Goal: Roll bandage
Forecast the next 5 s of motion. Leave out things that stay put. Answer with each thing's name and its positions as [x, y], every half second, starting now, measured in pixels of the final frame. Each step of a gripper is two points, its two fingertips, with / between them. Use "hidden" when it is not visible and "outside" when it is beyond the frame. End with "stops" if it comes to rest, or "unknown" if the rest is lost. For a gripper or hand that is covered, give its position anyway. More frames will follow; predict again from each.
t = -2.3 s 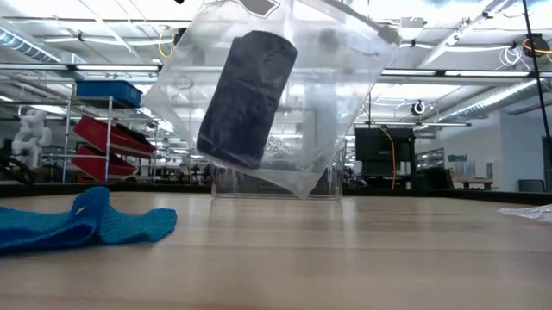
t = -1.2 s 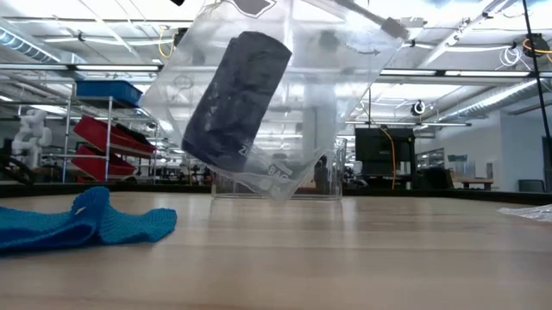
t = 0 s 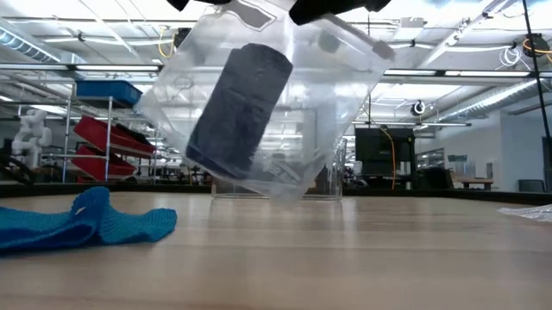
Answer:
clear zip bag with dark roll: [264, 93] [270, 103] [280, 110] [289, 117] [287, 129] [284, 142] [281, 154] stops
robot's left gripper: outside [236, 3]/outside [190, 7]/[194, 3] [185, 16]/[189, 15] [185, 16]/[189, 14] [185, 16]/[189, 15] [185, 17]/[189, 15] [185, 17]/[189, 15] [185, 17]/[189, 16] [185, 23]/[188, 21] [194, 50]/[196, 52]
robot's right gripper: [294, 22]/[294, 23] [288, 45]/[288, 45] [289, 39]/[289, 39] [290, 72]/[290, 72] [283, 115]/[283, 115] [283, 134]/[283, 134] [280, 125]/[280, 125] [284, 126]/[285, 126] [283, 109]/[288, 107] [272, 33]/[277, 34] outside

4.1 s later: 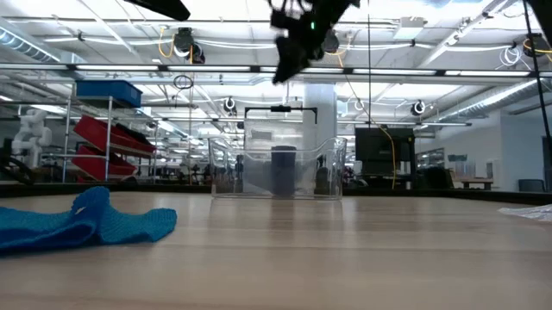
robot's left gripper: [185, 17]/[189, 17] [186, 28]/[189, 27] [197, 59]/[199, 62] [203, 79]/[206, 84] [210, 76]/[213, 81] [212, 74]/[216, 79] [215, 98]/[217, 106] [196, 118]/[195, 121] [64, 121]/[45, 118] outside outside
robot's right gripper: [274, 83]/[280, 82] [272, 13]/[276, 15] outside outside outside/[338, 1] outside/[328, 8] [338, 55]/[332, 83] [362, 104]/[358, 132] [312, 71]/[307, 114] [245, 124]/[256, 149] [259, 137]/[267, 161]

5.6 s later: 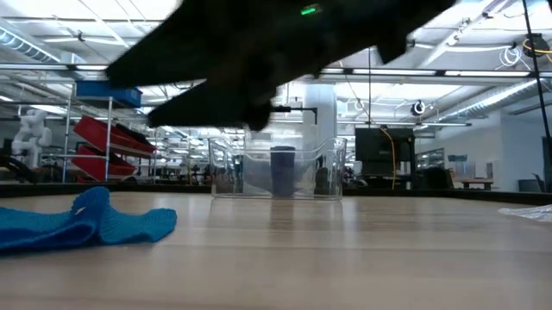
blue bandage: [76, 224] [76, 224] [76, 224] [87, 227] [99, 231] [103, 232] [103, 232] [106, 233] [109, 233] [116, 233] [164, 230]
robot's right gripper: [107, 84]/[145, 121] outside/[43, 147] outside outside/[12, 228] [155, 205]/[155, 205] [245, 147]/[245, 147] [44, 72]/[71, 82] outside/[14, 167] outside outside [133, 168]/[133, 168]

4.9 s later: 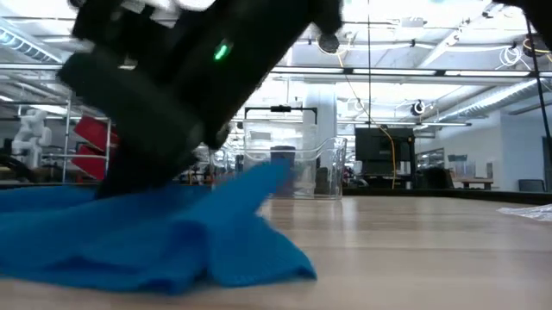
blue bandage: [147, 234] [236, 213] [291, 207] [299, 217] [305, 217] [302, 217] [306, 218] [311, 219] [310, 212] [295, 185] [238, 110]
robot's left gripper: outside outside [43, 113]/outside [125, 150]/[105, 171] [153, 170]/[141, 195] [147, 171]/[131, 196] [178, 166]/[170, 190] [196, 186]/[192, 211] [216, 198]/[216, 200] [190, 108]/[190, 108] outside
robot's right gripper: [106, 205]/[106, 205] [270, 173]/[270, 173] [341, 185]/[341, 185] [362, 194]/[362, 194] [365, 193]/[365, 193] [357, 192]/[357, 192] [349, 190]/[349, 190] [348, 190]/[348, 190] [347, 190]/[347, 190] [329, 131]/[328, 131] outside

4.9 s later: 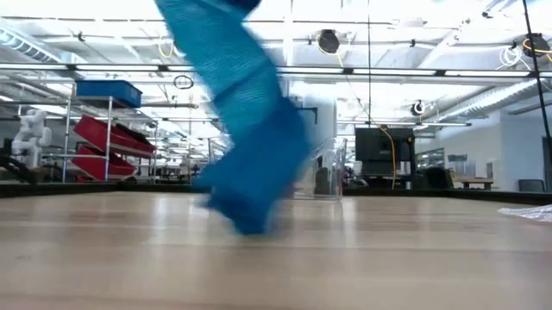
blue bandage: [241, 108] [225, 121] [209, 135] [211, 131] [212, 124] [217, 122] [223, 121] [227, 111] [226, 97] [167, 104] [176, 146]
robot's right gripper: outside outside outside outside outside [372, 0]/[358, 23] [318, 39]/[311, 59] [257, 57]/[262, 85] [248, 66]/[248, 67] [283, 147]/[283, 147] outside

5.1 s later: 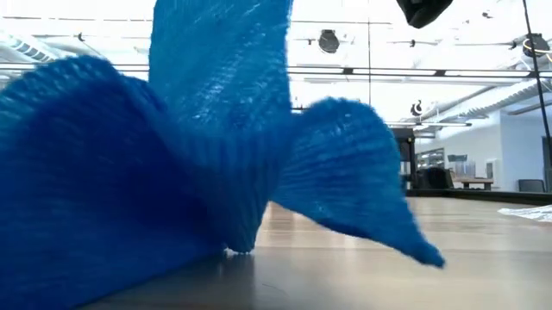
blue bandage: [181, 157] [181, 158] [182, 162] [184, 162] [183, 155] [168, 141] [241, 107] [287, 91] [295, 64] [301, 39] [311, 37]
robot's right gripper: outside outside/[325, 16] outside/[267, 30] outside [232, 6]/[250, 65] [240, 55]/[240, 55] [267, 11]/[267, 11] outside outside outside outside

